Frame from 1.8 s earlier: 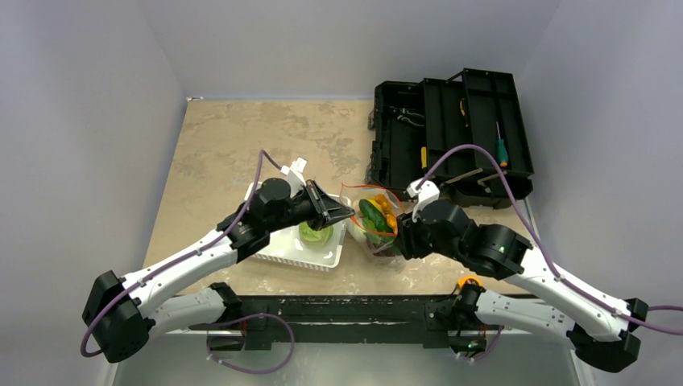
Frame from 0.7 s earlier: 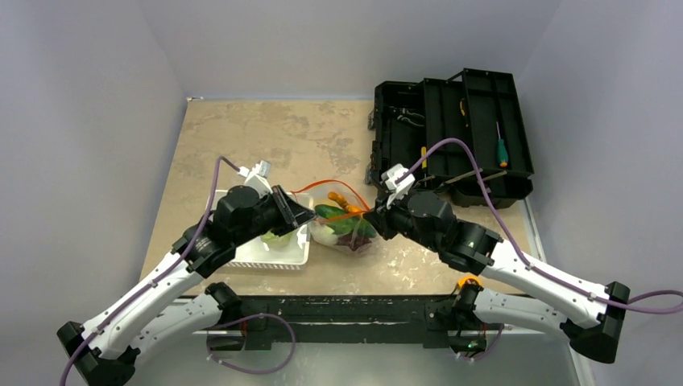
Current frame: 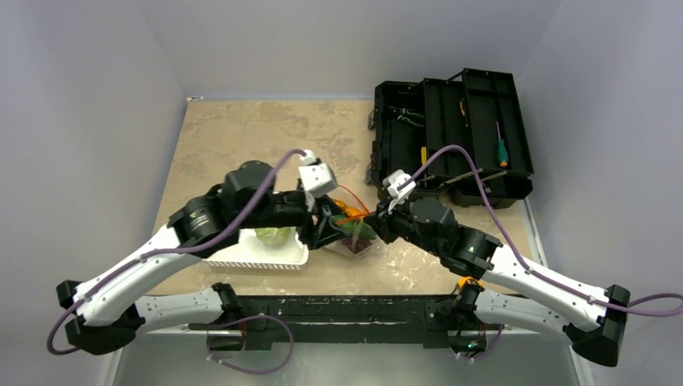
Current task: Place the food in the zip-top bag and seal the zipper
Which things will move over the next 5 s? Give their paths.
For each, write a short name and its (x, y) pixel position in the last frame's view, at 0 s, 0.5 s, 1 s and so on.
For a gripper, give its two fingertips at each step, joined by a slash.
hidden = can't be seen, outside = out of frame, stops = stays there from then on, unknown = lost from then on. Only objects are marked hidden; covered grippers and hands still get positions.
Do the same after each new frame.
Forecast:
robot's left gripper: (342, 212)/(348, 231) (349, 215)/(353, 229) (352, 222)/(352, 222) (351, 212)/(351, 212) (352, 211)/(352, 211) (352, 213)/(352, 213) (353, 215)/(353, 215) (354, 216)/(354, 216) (354, 216)/(354, 216) (350, 205)/(354, 217) (378, 183)/(380, 209)
robot's right gripper: (366, 217)/(366, 217) (366, 219)/(366, 218) (367, 219)/(371, 215) (379, 225)/(391, 215) (374, 224)/(383, 215) (381, 217)/(392, 209) (372, 216)/(382, 207) (379, 208)/(384, 203) (376, 208)/(376, 207) stops

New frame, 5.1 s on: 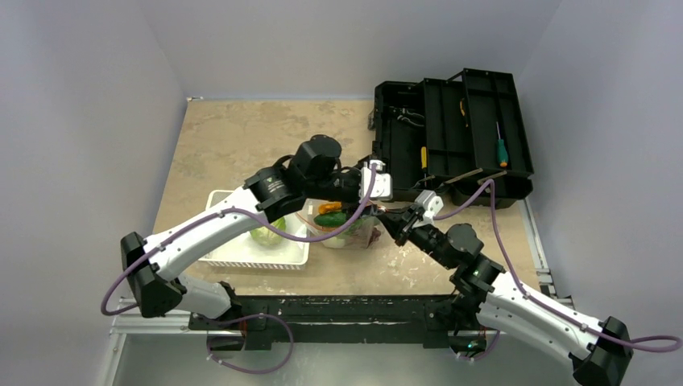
robot's left gripper: (384, 186)/(384, 211) (389, 202)/(388, 208) (387, 211)/(386, 212) (385, 207)/(384, 208) (375, 203)/(375, 204) (373, 206)/(373, 207) (374, 207)/(374, 209) (373, 206)/(373, 207) (365, 195)/(366, 196) (366, 200)/(366, 201) (364, 208)/(364, 209)
robot's right gripper: (375, 211)/(375, 211) (376, 211)/(376, 211) (376, 211)/(376, 211) (379, 211)/(379, 211) (378, 214)/(379, 212) (366, 213)/(366, 213) (364, 215)/(366, 210) (363, 207)/(363, 207) (378, 198)/(378, 198) (359, 208)/(374, 191) (371, 216)/(378, 204)

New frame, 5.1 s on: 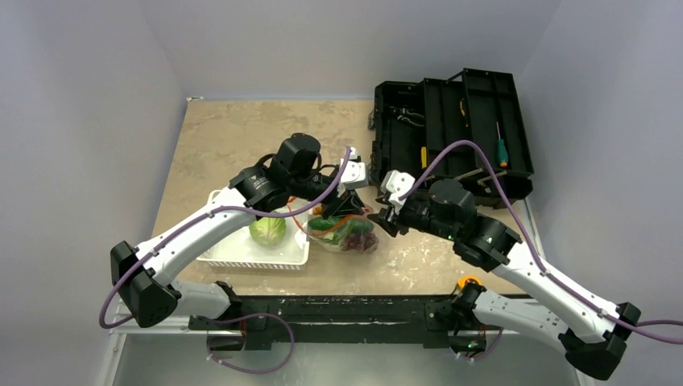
robot's left gripper: (364, 210)/(364, 211) (363, 210)/(363, 211) (363, 204)/(363, 205) (360, 196)/(360, 197) (357, 197)/(358, 198) (361, 202)/(361, 203) (362, 205)/(362, 206) (362, 208)/(363, 209) (363, 209)/(363, 210) (364, 208)/(364, 209) (364, 201)/(365, 212)
robot's right gripper: (369, 215)/(375, 202) (359, 217)/(361, 212) (362, 207)/(362, 207) (373, 198)/(373, 198) (369, 207)/(383, 198) (347, 232)/(361, 206) (359, 215)/(376, 189) (343, 227)/(350, 205) (343, 214)/(343, 214) (357, 214)/(357, 214) (364, 212)/(364, 212)

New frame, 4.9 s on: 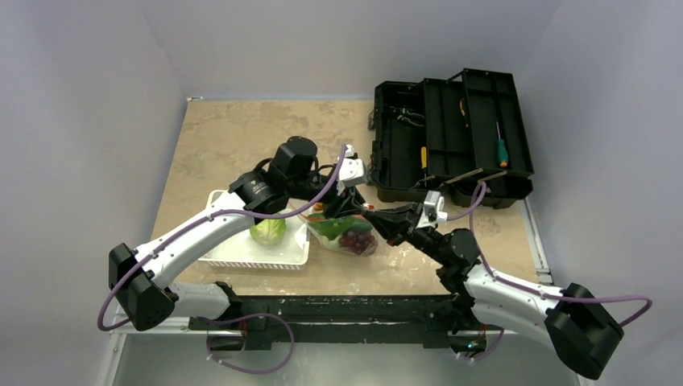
robot's right gripper: (363, 212)/(363, 212) (365, 214)/(365, 214) (359, 215)/(370, 200) (360, 212)/(374, 200) (365, 208)/(367, 206) (365, 210)/(365, 210) (361, 209)/(371, 198) (366, 204)/(373, 196) (368, 206)/(369, 204) (361, 204)/(362, 203) (357, 209)/(364, 200)

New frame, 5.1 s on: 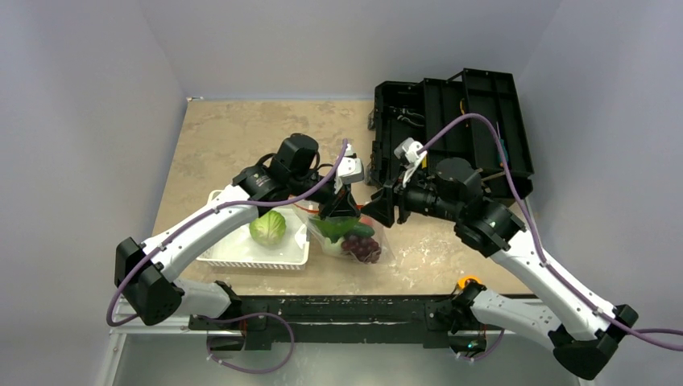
robot's right gripper: (362, 208)/(370, 199) (371, 209)/(375, 205) (372, 207)/(373, 205) (372, 207)/(372, 207) (369, 214)/(369, 214) (370, 215)/(370, 215) (373, 214)/(373, 214) (373, 213)/(373, 213) (376, 211)/(376, 211) (390, 201)/(390, 201) (401, 202)/(401, 202)

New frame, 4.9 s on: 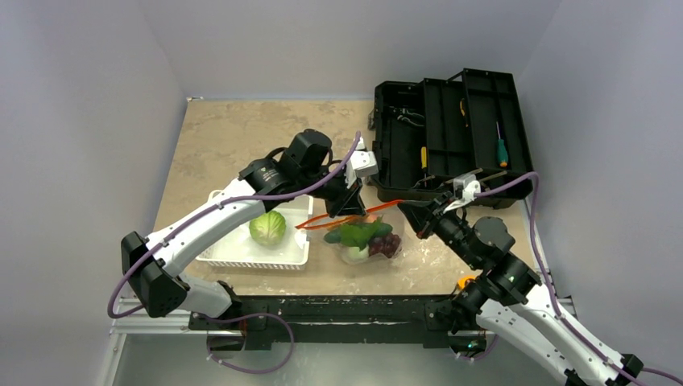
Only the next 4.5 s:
clear zip-top bag of food with orange zipper: (359, 235) (359, 235) (364, 235) (372, 236) (375, 240) (380, 243) (374, 244) (369, 245) (370, 241) (370, 239)
robot's left gripper: (364, 212)/(365, 212) (347, 215)/(348, 216) (335, 220)/(336, 221) (325, 223)/(325, 224) (328, 241)/(329, 242) (333, 231)/(334, 232) (299, 189)/(317, 198) (263, 202)/(281, 211) (272, 215)/(289, 224) (253, 208)/(271, 218)
robot's right gripper: (400, 202)/(400, 202) (406, 201)/(406, 201) (417, 202)/(417, 202) (428, 201)/(428, 201) (426, 205)/(426, 205) (415, 208)/(415, 208) (411, 218)/(411, 218) (390, 246)/(390, 246) (414, 229)/(414, 230) (412, 204)/(433, 208)

